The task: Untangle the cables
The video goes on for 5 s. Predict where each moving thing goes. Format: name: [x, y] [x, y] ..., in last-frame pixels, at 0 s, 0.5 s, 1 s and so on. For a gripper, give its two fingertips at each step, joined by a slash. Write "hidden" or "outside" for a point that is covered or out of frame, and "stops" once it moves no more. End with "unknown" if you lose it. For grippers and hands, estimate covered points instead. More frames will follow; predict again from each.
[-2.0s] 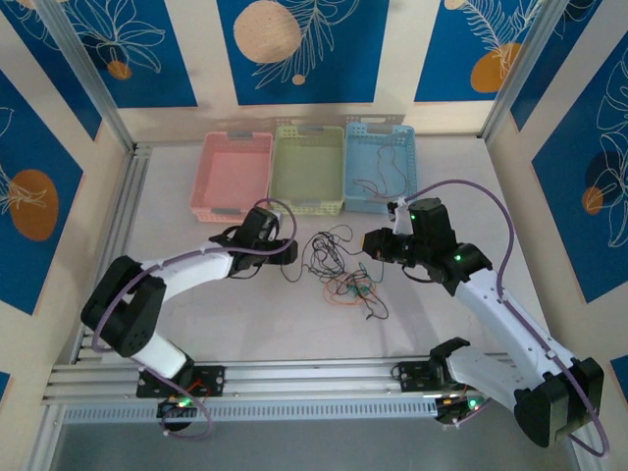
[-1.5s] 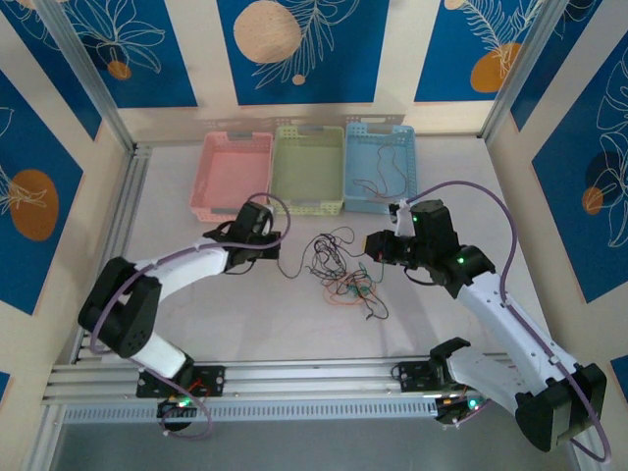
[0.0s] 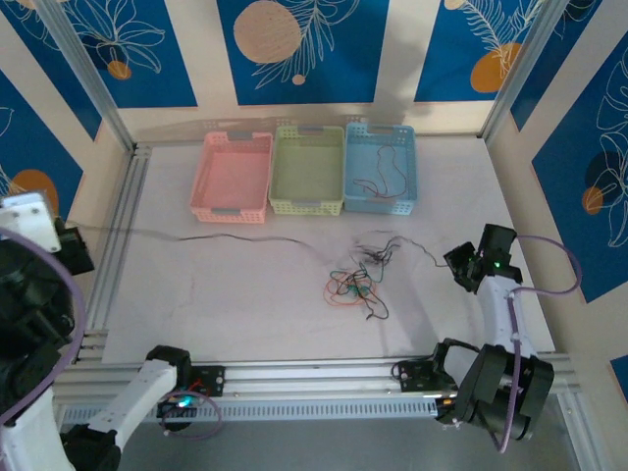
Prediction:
black cable: [196, 236] [69, 313] [141, 248] [213, 182] [266, 149] [290, 165] [304, 174] stops
black cable: [372, 256] [375, 257] [370, 255] [365, 253] [362, 252] [360, 252] [360, 252] [343, 259] [321, 267] [309, 273] [307, 271]
black cable: [375, 253] [379, 254] [373, 252] [367, 250] [363, 248] [361, 248] [361, 249] [343, 256] [321, 265] [309, 271] [307, 269]
black cable: [398, 248] [400, 245] [394, 245] [387, 245] [382, 246] [381, 246] [381, 247] [363, 249] [342, 251] [329, 253] [327, 251]
green cable: [361, 282] [354, 276] [353, 276] [352, 276] [351, 277] [350, 278] [350, 278] [346, 282] [340, 287] stops
robot's left gripper: [46, 216]/[48, 216] [24, 213]/[26, 213] [123, 126]/[125, 126] [202, 60]/[203, 60] [232, 33]/[233, 33] [273, 72]/[274, 71] [294, 140]/[309, 140] [281, 128]/[304, 131] [286, 249]/[303, 258] [274, 261]/[288, 269] [273, 268]/[288, 266]
robot's right gripper: [454, 261]/[454, 262] [453, 261]/[453, 262] [441, 256]/[441, 257] [435, 259]/[435, 259] [432, 260]/[433, 261] [430, 262]/[431, 262] [428, 262]/[429, 262] [427, 257]/[427, 258] [394, 239]/[394, 239] [381, 236]/[381, 236] [379, 235]/[379, 235]

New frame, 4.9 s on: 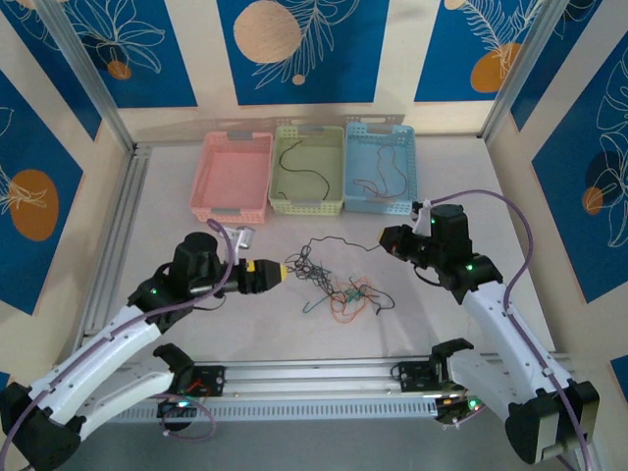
black cable: [306, 270] [308, 274] [307, 274] [296, 266] hidden hidden [257, 201] [269, 188] [289, 180] [309, 182] [310, 185]
black cable: [306, 268] [309, 273] [308, 274] [330, 265] [353, 260] [368, 263] [370, 263] [369, 263] stops
black cable: [327, 250] [327, 254] [327, 253] [357, 246] [382, 244] [392, 248] [391, 250] [386, 251] [383, 251] [383, 251] [378, 251]
robot's left gripper: [270, 270]/[286, 271] [286, 267]/[298, 260] [296, 264]/[296, 263] [254, 255]/[254, 255] [188, 252]/[189, 252] [120, 227]/[121, 227] [160, 182]/[161, 182] [247, 106]/[248, 106] [289, 85]/[290, 85] [304, 128]/[313, 129] [294, 163]/[312, 164]
robot's right gripper: [380, 235]/[380, 236] [376, 238]/[376, 238] [376, 237]/[377, 238] [405, 237]/[405, 237] [446, 252]/[447, 252] [447, 258]/[447, 258] [443, 259]/[443, 260] [436, 264]/[437, 264] [436, 263]/[436, 264] [434, 264]/[435, 264] [429, 261]/[430, 262]

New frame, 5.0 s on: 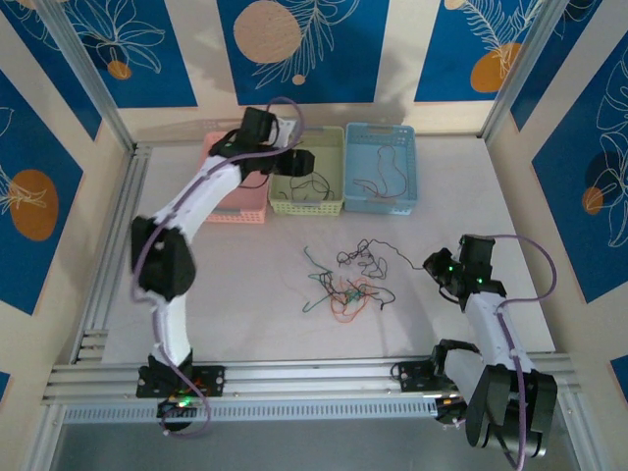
black cable: [365, 263] [313, 263] [309, 245] [306, 227] [303, 221] [301, 224] [299, 227] [300, 236] [300, 235] [299, 233] [285, 238]
black cable: [378, 251] [341, 241] [338, 224] [335, 207] [332, 201] [329, 202] [326, 203] [323, 208] [335, 204] [351, 198] [369, 208]
robot's left gripper: [295, 162]/[313, 164] [284, 252]/[298, 258] [268, 262]/[282, 274] [272, 261]/[287, 273] [276, 236]/[293, 252] [287, 233]/[296, 243] [282, 228]/[299, 242] [285, 226]/[301, 241] [297, 230]/[299, 234] [287, 233]/[288, 234] [234, 240]/[235, 240]
robot's right gripper: [429, 261]/[430, 262] [396, 238]/[397, 238] [390, 231]/[390, 232] [393, 223]/[393, 224] [389, 222]/[389, 222] [386, 223]/[386, 224] [384, 225]/[384, 225] [378, 229]/[379, 230] [377, 231]/[377, 232] [388, 225]/[388, 226] [437, 229]/[437, 230]

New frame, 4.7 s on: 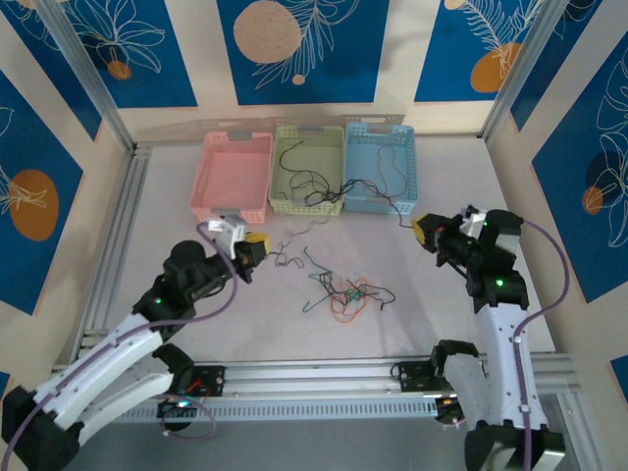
black cable: [299, 232] [275, 242] [250, 253] [231, 260] [51, 339] [192, 260] [275, 175] [269, 182] [265, 184] [270, 207] [272, 209]
black cable: [357, 195] [377, 216] [397, 237] [407, 249] [418, 238] [407, 242] [406, 242] [401, 243] [390, 247] [383, 249] [383, 249]
robot's left gripper: [268, 237]/[269, 237] [219, 239]/[220, 239] [127, 226]/[128, 227] [47, 233]/[50, 233] [43, 224]/[45, 224] [183, 130]/[185, 131] [244, 55]/[245, 56] [249, 9]/[250, 10] [275, 79]/[276, 79] [260, 114]/[261, 115] [258, 126]/[259, 126]
robot's right gripper: [414, 220]/[414, 221] [436, 238]/[436, 239] [452, 260]/[452, 261] [464, 268]/[464, 268] [466, 268]/[467, 269] [456, 269]/[456, 270] [453, 267]/[454, 268] [449, 267]/[449, 268] [428, 254]/[436, 265] [344, 243]/[361, 233] [271, 232]/[284, 206]

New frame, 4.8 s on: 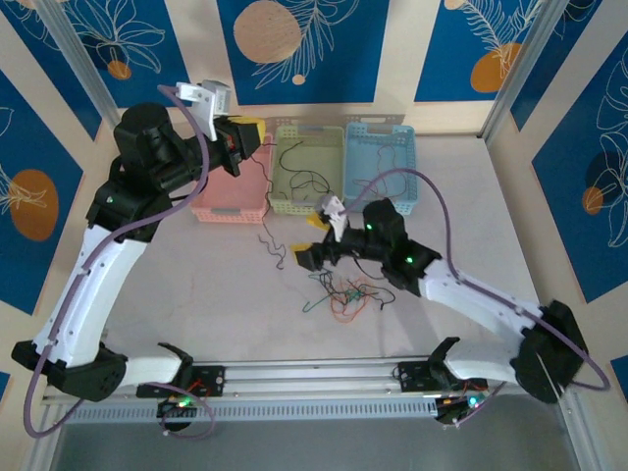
black cable: [270, 209] [274, 208] [278, 208] [283, 207] [292, 192] [302, 178] [309, 169] [312, 171] stops
robot's left gripper: [262, 122]/[263, 123] [255, 128]/[256, 129] [255, 129]/[256, 129] [212, 171]/[247, 190] [192, 255]/[228, 266] [202, 264]/[236, 275] stops
robot's right gripper: [292, 247]/[307, 221] [259, 234]/[267, 211] [258, 227]/[258, 226] [270, 174]/[270, 174] [279, 85]/[279, 85] [291, 98]/[292, 98] [311, 143]/[323, 142] [337, 178]/[353, 179] [361, 238]/[376, 243] [358, 242]/[370, 248] [365, 248]/[365, 248]

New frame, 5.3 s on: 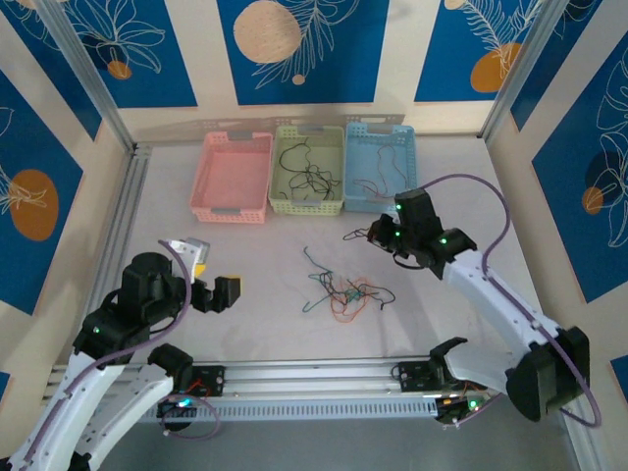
black cable: [378, 239] [344, 198] [311, 156] [303, 155] [311, 175] stops
robot's left gripper: [206, 265]/[239, 277] [206, 264]/[239, 276] [206, 263]/[238, 275] [205, 263]/[237, 275] [205, 263]/[237, 275] [205, 263]/[237, 275] [251, 256]/[275, 264] [298, 267]/[316, 280] [308, 275]/[320, 284] [317, 277]/[319, 278] [315, 269]/[315, 270]
robot's right gripper: [372, 232]/[372, 232] [351, 195]/[352, 195] [300, 141]/[300, 142] [296, 154]/[296, 154] [298, 169]/[311, 170] [317, 214]/[331, 212] [358, 270]/[373, 269] [373, 279]/[385, 281] [372, 275]/[384, 278] stops

